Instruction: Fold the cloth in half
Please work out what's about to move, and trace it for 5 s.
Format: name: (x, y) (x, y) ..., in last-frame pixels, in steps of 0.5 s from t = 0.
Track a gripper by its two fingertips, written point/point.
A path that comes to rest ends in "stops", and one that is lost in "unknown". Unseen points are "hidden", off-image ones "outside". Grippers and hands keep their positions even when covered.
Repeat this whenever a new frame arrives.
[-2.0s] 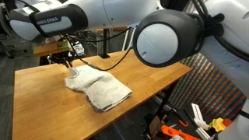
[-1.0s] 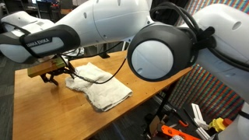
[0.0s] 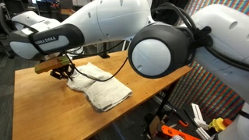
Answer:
gripper: (72, 79)/(71, 80) (75, 74)/(74, 75) (76, 68)/(75, 68) (75, 66)/(74, 66) (77, 65)/(76, 65) (79, 64)/(78, 64) (78, 65)/(77, 65) (78, 65)/(77, 65) (79, 64)/(78, 64) stops

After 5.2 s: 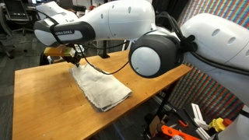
gripper: (78, 66)/(77, 66) (79, 66)/(74, 66) (83, 57)/(71, 55) (90, 61)/(78, 61) (94, 64)/(83, 65) (94, 66)/(89, 66) (94, 65)/(93, 65) (95, 64)/(94, 64) stops

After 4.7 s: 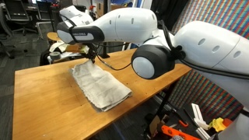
gripper: (94, 62)/(94, 62) (94, 62)/(94, 62) (94, 62)/(94, 62) (94, 62)/(94, 62) (94, 62)/(94, 62) (94, 61)/(93, 61) (94, 63)/(94, 63) (94, 63)/(94, 63) (97, 64)/(92, 64) (100, 60)/(89, 60) (106, 54)/(95, 57)

